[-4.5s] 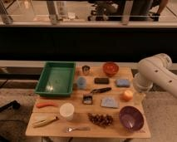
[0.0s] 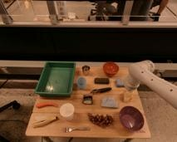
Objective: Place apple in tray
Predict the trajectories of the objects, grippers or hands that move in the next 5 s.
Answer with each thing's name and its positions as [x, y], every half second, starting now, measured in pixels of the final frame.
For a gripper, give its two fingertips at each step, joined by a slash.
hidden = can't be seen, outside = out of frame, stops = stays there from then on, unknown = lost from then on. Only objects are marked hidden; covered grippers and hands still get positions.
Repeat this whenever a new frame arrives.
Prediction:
red-yellow apple: [127, 96] [127, 96] [127, 96] [127, 95] [126, 93] [126, 91] [124, 86] [119, 81] [106, 79] [91, 77] [77, 77]
robot's right gripper: [125, 99]/[121, 82] [130, 99]/[127, 82] [129, 100]/[125, 84] [130, 101]/[127, 86] [130, 96]/[129, 91] [128, 91]/[128, 90] [127, 84]/[127, 83] [122, 79]/[122, 78] [108, 78]/[108, 77] [93, 75]/[93, 74] [77, 74]/[77, 73]

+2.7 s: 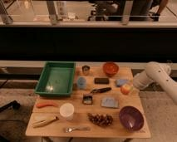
red-yellow apple: [126, 90] [123, 84] [114, 80] [100, 78] [86, 77] [72, 76] [63, 76] [62, 76] [61, 76] [60, 76] [59, 76]
robot's right gripper: [128, 88]/[128, 87] [127, 82]/[126, 81] [117, 79]/[117, 78] [103, 77]/[103, 76] [86, 74]/[86, 73] [72, 74]/[71, 73] [64, 75]/[64, 74] [63, 75]/[63, 74] [64, 75]/[63, 74] [61, 75]/[61, 74] [63, 78]/[60, 73]

